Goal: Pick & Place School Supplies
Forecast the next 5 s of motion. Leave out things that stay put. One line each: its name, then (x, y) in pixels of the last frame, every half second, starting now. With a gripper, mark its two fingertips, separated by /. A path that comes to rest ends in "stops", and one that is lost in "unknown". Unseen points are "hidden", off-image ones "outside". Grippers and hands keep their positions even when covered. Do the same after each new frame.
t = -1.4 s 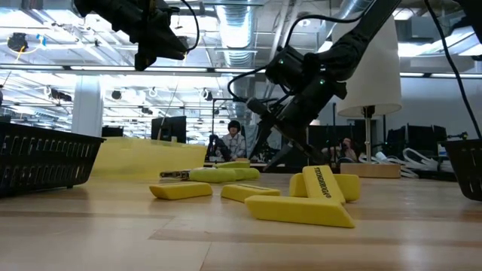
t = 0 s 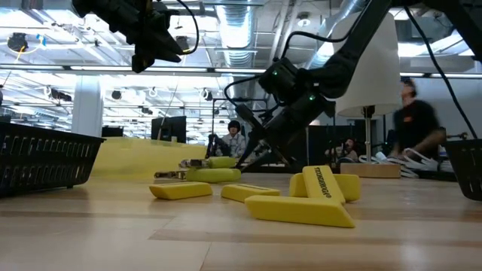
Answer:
yellow crayon box: (228, 169) (227, 169) (225, 169) (224, 169) (222, 168) (221, 157) (227, 109) hidden hidden hidden hidden
green-handled can opener: (209, 163) (204, 163) (199, 163) (195, 163) stops
robot's left gripper: (180, 60)/(181, 54) (179, 60)/(181, 54) (179, 60)/(180, 54) (177, 61)/(179, 55) (176, 62)/(177, 55) (176, 62)/(177, 56) (177, 64)/(178, 58) (189, 32)/(188, 18) (191, 7)/outside (193, 2)/outside outside
robot's right gripper: (235, 169)/(238, 172) (233, 170)/(242, 179) (230, 169)/(241, 180) (230, 168)/(237, 177) (235, 171)/(236, 173) (228, 150)/(228, 150) (241, 90)/(241, 90) (248, 31)/(248, 31) outside outside outside

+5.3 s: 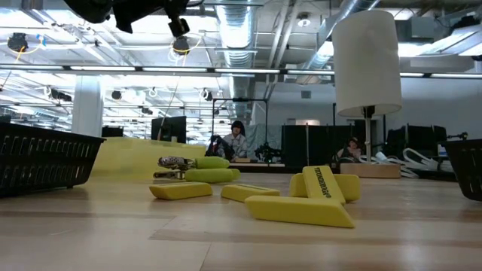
yellow crayon box: hidden hidden hidden hidden hidden hidden hidden hidden (180, 87) (166, 126) (153, 129)
robot's left gripper: outside outside outside outside outside outside outside (193, 10)/(192, 8) (170, 97)/(170, 95) (158, 121)/(159, 119) (144, 123)/(145, 121)

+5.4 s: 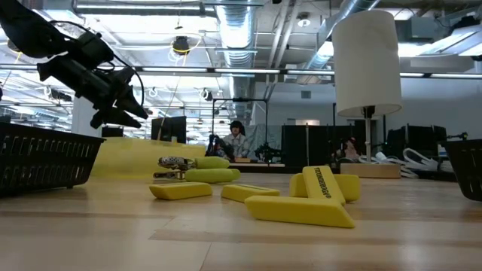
green-handled can opener: (194, 163) (194, 163) (194, 163) (194, 163) (194, 163) (194, 163) (194, 163) (194, 163) (197, 152) (200, 140) (200, 135)
green-handled can opener: (198, 175) (198, 175) (198, 175) (198, 175) (198, 175) (198, 175) (198, 175) (198, 175) (202, 161) (205, 146) (208, 138)
robot's left gripper: (142, 125)/(148, 117) (160, 52)/(158, 38) (164, 2)/outside (209, 74)/(212, 60) (212, 118)/(218, 110) (211, 132)/(216, 127) (206, 156)/(211, 153) (208, 156)/(213, 153) (204, 177)/(209, 174) (213, 155)/(215, 153) (216, 141)/(217, 140)

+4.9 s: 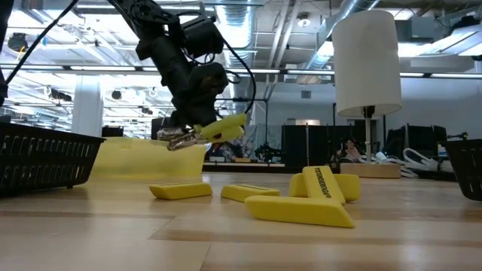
green-handled can opener: (202, 131) (194, 150) (186, 169) (186, 169) (187, 167) (187, 167) (182, 164) (191, 154) (192, 165) (192, 175) (192, 175)
green-handled can opener: (208, 134) (210, 155) (212, 176) (212, 176) (212, 176) (212, 176) (212, 175) (209, 176) stops
robot's left gripper: (216, 138)/(218, 136) (211, 166)/(217, 159) (218, 158)/(222, 153) (218, 157)/(221, 152) (213, 160)/(215, 153) (210, 162)/(211, 158) (209, 160)/(209, 160) (216, 138)/(216, 138) (214, 101)/(214, 101) (197, 152)/(201, 149) (198, 159)/(202, 156)

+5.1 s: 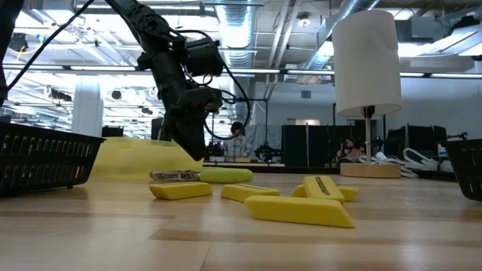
green-handled can opener: (192, 175) (192, 175) (193, 175) (194, 175) (200, 161) (207, 145) (184, 83) (133, 18) (78, 14) (30, 41) (3, 86)
robot's left gripper: (199, 158)/(203, 155) (201, 158)/(205, 156) (207, 173)/(210, 171) (202, 183)/(205, 181) (205, 177)/(206, 176) (222, 152)/(223, 151) (220, 90)/(221, 88) (160, 19)/(159, 15) (85, 29)/(79, 27) (27, 31)/(17, 30) outside

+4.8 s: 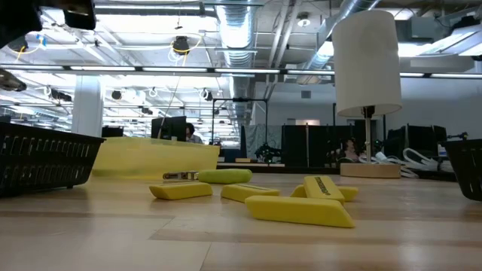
green-handled can opener: (1, 77) (6, 99) (15, 114) (15, 128) hidden hidden hidden hidden hidden hidden hidden
robot's left gripper: outside outside (5, 106)/outside (12, 134)/(1, 134) (10, 129)/outside (44, 123)/(1, 123) (184, 61)/(175, 56) (222, 120)/(220, 117) (231, 152)/(230, 151) (235, 156)/(234, 155) (231, 179)/(230, 179)

